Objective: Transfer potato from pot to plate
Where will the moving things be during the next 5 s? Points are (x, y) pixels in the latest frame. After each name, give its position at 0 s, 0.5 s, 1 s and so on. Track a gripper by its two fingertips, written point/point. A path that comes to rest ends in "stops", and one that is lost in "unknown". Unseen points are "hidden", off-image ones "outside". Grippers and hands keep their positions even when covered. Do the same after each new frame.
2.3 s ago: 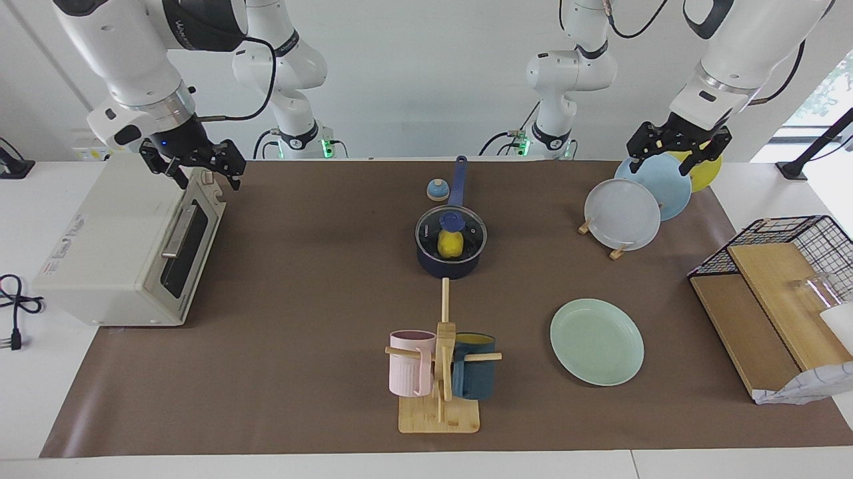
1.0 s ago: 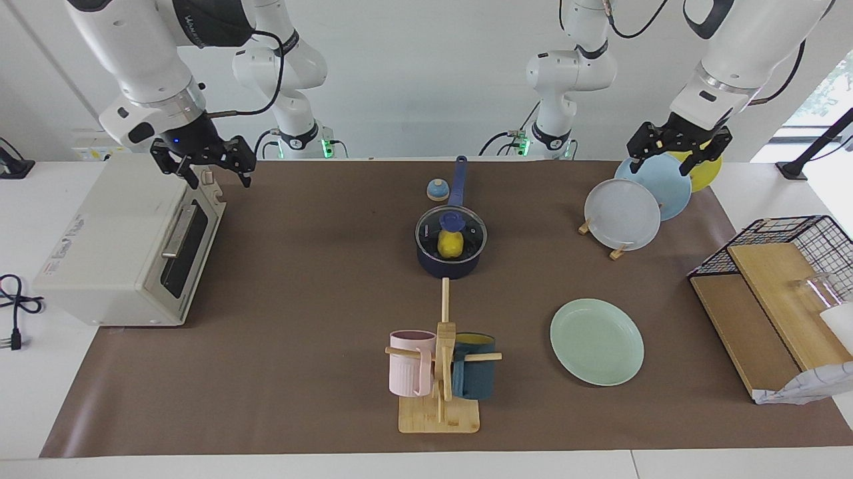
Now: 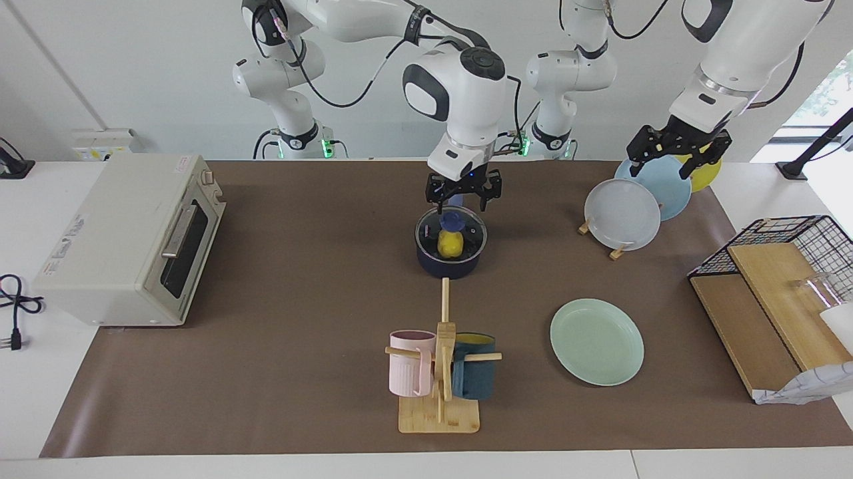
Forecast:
glass lid with blue knob: (450, 233) (450, 233) (450, 233) (450, 233) (449, 233) (408, 243) (338, 262) (298, 273) stops
robot's left gripper: (636, 174)/(682, 175) (636, 174)/(682, 175) (636, 174)/(682, 175) (636, 174)/(682, 176) (636, 174)/(682, 176) (630, 174)/(676, 177) (576, 181)/(622, 183) (503, 186)/(546, 186) (451, 222)/(489, 221) (440, 233)/(476, 234) (437, 237)/(473, 238)
robot's right gripper: (440, 211)/(479, 209) (444, 226)/(481, 222) (436, 227)/(472, 223) (438, 228)/(468, 224) (440, 228)/(463, 226) (407, 227)/(432, 225) (306, 261)/(333, 256) (280, 267)/(304, 262) (277, 270)/(301, 265) (263, 268)/(302, 260) (226, 230)/(272, 225)

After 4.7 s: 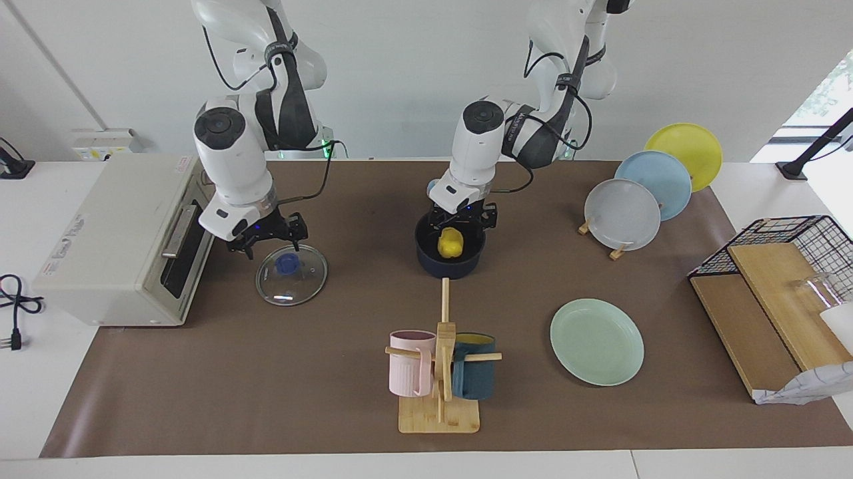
yellow potato: (450, 242) (450, 242) (450, 242) (450, 242) (448, 243) (454, 239) (526, 259) (603, 282) (609, 313) (606, 338) (603, 338)
robot's left gripper: (440, 234)/(476, 235) (434, 239)/(469, 241) (433, 240)/(467, 241) (431, 241)/(464, 243) (436, 244)/(458, 245) (441, 240)/(465, 241) (514, 220)/(542, 219) (596, 272)/(623, 272) (596, 325)/(621, 325) (591, 335)/(617, 335) (589, 334)/(626, 335)
robot's right gripper: (253, 256)/(295, 249) (201, 211)/(248, 209) (184, 197)/(232, 199) (179, 188)/(226, 191) (165, 188)/(211, 192) stops

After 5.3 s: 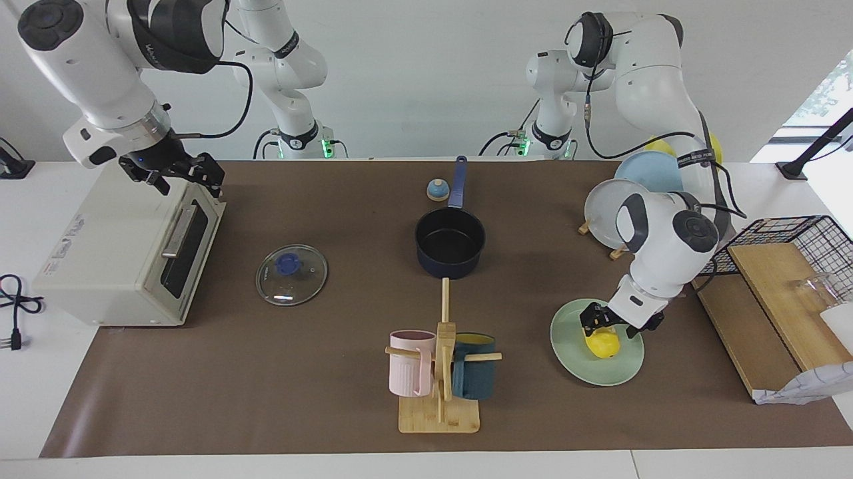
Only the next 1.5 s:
robot's left gripper: (608, 311)/(650, 312) (647, 204)/(692, 204) (637, 171)/(680, 171) (639, 170)/(683, 169)

